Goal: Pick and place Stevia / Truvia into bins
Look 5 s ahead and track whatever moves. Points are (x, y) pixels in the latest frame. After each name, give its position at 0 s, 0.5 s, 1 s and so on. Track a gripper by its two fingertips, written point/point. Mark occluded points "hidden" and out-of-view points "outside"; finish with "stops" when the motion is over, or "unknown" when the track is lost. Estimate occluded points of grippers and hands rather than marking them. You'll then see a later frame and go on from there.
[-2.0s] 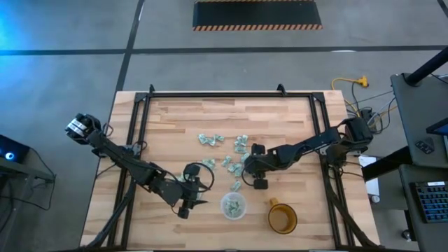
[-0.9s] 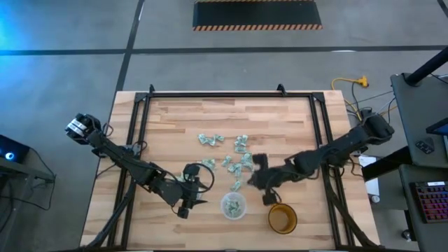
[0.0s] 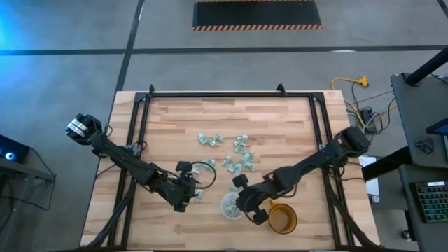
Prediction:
green sweetener packet: (198, 196) (198, 196) (199, 196) (200, 195) (205, 197) (215, 200) (225, 204) (231, 207) stops
robot's left gripper: (200, 184)/(198, 194) (197, 188)/(196, 197) (198, 192)/(196, 201) (197, 196)/(197, 197) (208, 195)/(208, 195) (224, 200)/(224, 200) (231, 202)/(231, 202) (231, 198)/(229, 203) (214, 186)/(213, 193) stops
robot's right gripper: (237, 206)/(236, 205) (240, 207)/(236, 200) (243, 207)/(241, 202) (249, 193)/(248, 189) (254, 178)/(254, 175) (255, 177)/(255, 174) (256, 175)/(256, 172) (253, 171)/(253, 169) (249, 165)/(250, 162) stops

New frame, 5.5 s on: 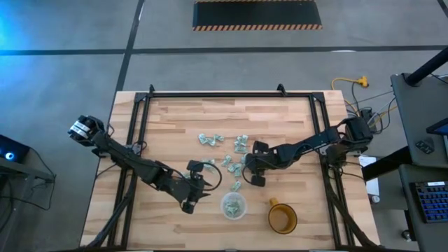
green sweetener packet: hidden hidden (247, 168) (244, 184) (240, 201) (238, 202) (237, 204) stops
robot's left gripper: (212, 186)/(210, 193) (212, 186)/(210, 193) (211, 186)/(210, 193) (211, 186)/(210, 193) (211, 186)/(209, 193) (211, 186)/(209, 193) (202, 179)/(202, 186) (192, 176)/(192, 182) (196, 180)/(196, 186) (196, 180)/(195, 186) (195, 183)/(195, 184)
robot's right gripper: (250, 167)/(250, 164) (251, 165)/(251, 165) (251, 171)/(251, 171) (245, 183)/(245, 183) (241, 201)/(241, 201) (239, 203)/(239, 202) (242, 203)/(239, 198) (245, 201)/(243, 197) stops

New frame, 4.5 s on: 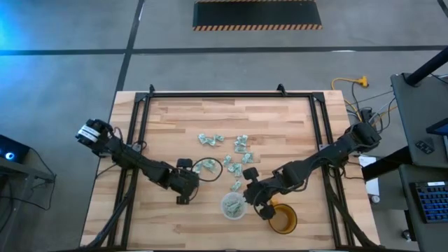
green sweetener packet: hidden hidden hidden (227, 198) (233, 204) stops
robot's left gripper: (196, 180)/(195, 186) (195, 183)/(195, 184) (209, 184)/(209, 184) (225, 198)/(225, 198) (234, 204)/(234, 204) (233, 197)/(231, 204) (218, 185)/(216, 193) stops
robot's right gripper: (246, 200)/(244, 197) (246, 200)/(244, 197) (245, 178)/(245, 175) (250, 171)/(250, 168) (252, 169)/(252, 166) (251, 169)/(251, 166) (250, 160)/(250, 157) (250, 159)/(250, 156) (251, 161)/(252, 155) stops

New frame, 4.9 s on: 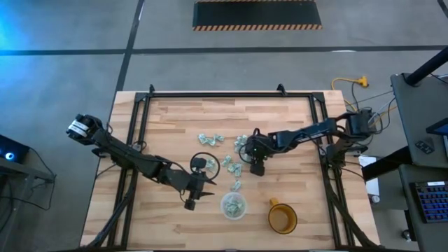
green sweetener packet: (247, 158) hidden hidden hidden hidden (234, 202) (232, 204) stops
robot's left gripper: (216, 184)/(214, 192) (216, 184)/(214, 192) (216, 184)/(214, 192) (216, 184)/(214, 192) (215, 184)/(214, 192) (213, 184)/(211, 191) (211, 183)/(209, 191) (209, 183)/(208, 190) (201, 166)/(201, 173) (206, 162)/(206, 168) (209, 162)/(209, 168)
robot's right gripper: (250, 163)/(251, 156) (251, 160)/(252, 157) (256, 158)/(256, 158) (251, 175)/(251, 175) (246, 203)/(246, 203) (238, 207)/(238, 207) (236, 203)/(235, 203) (237, 204)/(234, 199) (239, 205)/(235, 199) (243, 205)/(240, 201) (249, 208)/(246, 203)

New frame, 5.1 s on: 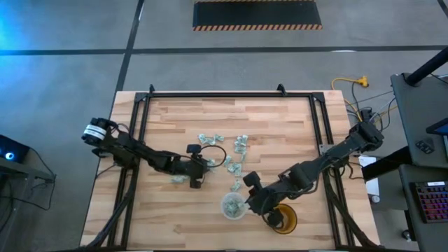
green sweetener packet: (209, 166) (210, 166) (211, 165) (219, 178) (226, 191) (231, 200) (233, 204) stops
robot's left gripper: (209, 162)/(210, 169) (208, 166)/(208, 167) (210, 166)/(210, 166) (213, 173)/(213, 173) (225, 190)/(225, 190) (231, 205)/(231, 205) (231, 205)/(229, 210) (218, 195)/(214, 203) (195, 168)/(196, 175) (189, 172)/(189, 179) (188, 176)/(188, 176)
robot's right gripper: (249, 207)/(247, 203) (249, 207)/(247, 204) (250, 188)/(250, 185) (254, 168)/(255, 165) (257, 159)/(257, 157) (259, 156)/(259, 154) (258, 157)/(259, 154) (248, 165)/(248, 163) (249, 161)/(249, 158) stops

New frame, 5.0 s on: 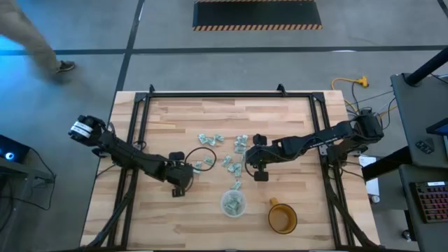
robot's left gripper: (188, 176)/(188, 176) (209, 184)/(209, 184) (224, 202)/(224, 202) (231, 205)/(231, 205) (232, 201)/(229, 207) (220, 194)/(217, 202) stops
robot's right gripper: (249, 161)/(249, 159) (249, 161)/(249, 159) (249, 161)/(249, 159) (250, 162)/(250, 159) (250, 162)/(250, 159) (245, 162)/(245, 160) (244, 164)/(243, 158) (244, 161)/(243, 154) (243, 161)/(242, 153) (248, 161)/(248, 154) (248, 158)/(248, 153)

